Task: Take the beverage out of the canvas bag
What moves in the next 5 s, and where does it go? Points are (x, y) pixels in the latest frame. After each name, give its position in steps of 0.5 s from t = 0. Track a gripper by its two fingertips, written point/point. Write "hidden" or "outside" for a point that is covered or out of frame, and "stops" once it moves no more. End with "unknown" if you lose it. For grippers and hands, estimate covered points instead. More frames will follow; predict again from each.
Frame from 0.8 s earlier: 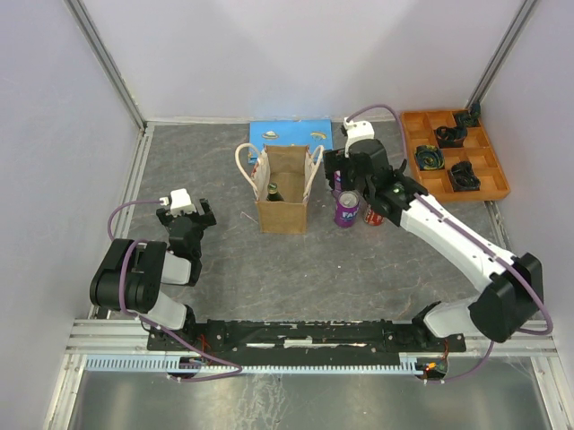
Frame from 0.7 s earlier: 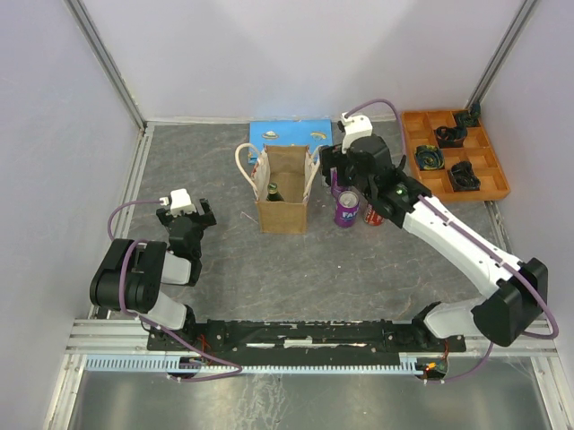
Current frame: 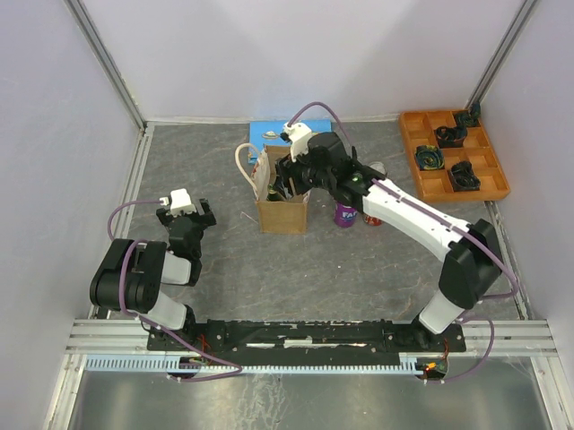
green glass bottle: (275, 200) (275, 200) (275, 200) (275, 194) (272, 168) (326, 137) hidden (343, 172) (324, 177) (321, 185) (321, 191)
brown canvas bag: (283, 189) (283, 189) (283, 189) (282, 190) (282, 190) (282, 190) (282, 190) (282, 190) (282, 190) (282, 190) (270, 191)
robot's right gripper: (272, 188)/(289, 176) (262, 194)/(279, 182) (266, 189)/(273, 184) (263, 182)/(271, 176) (261, 148)/(269, 140) (319, 109)/(331, 102) (364, 118)/(377, 114) (329, 145)/(340, 140) (311, 150)/(321, 146) (311, 157)/(320, 153) (311, 173)/(320, 169)

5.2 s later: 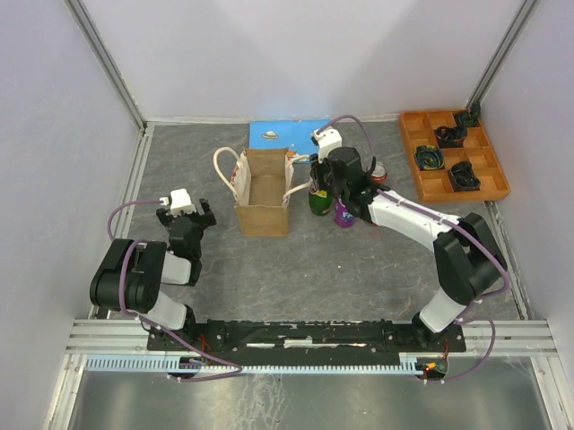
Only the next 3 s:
robot's right gripper: (311, 172)/(320, 169) (307, 171)/(324, 164) (304, 159)/(334, 149) (362, 132)/(396, 133) (437, 170)/(468, 184) (455, 201)/(483, 222) (467, 224)/(492, 249)

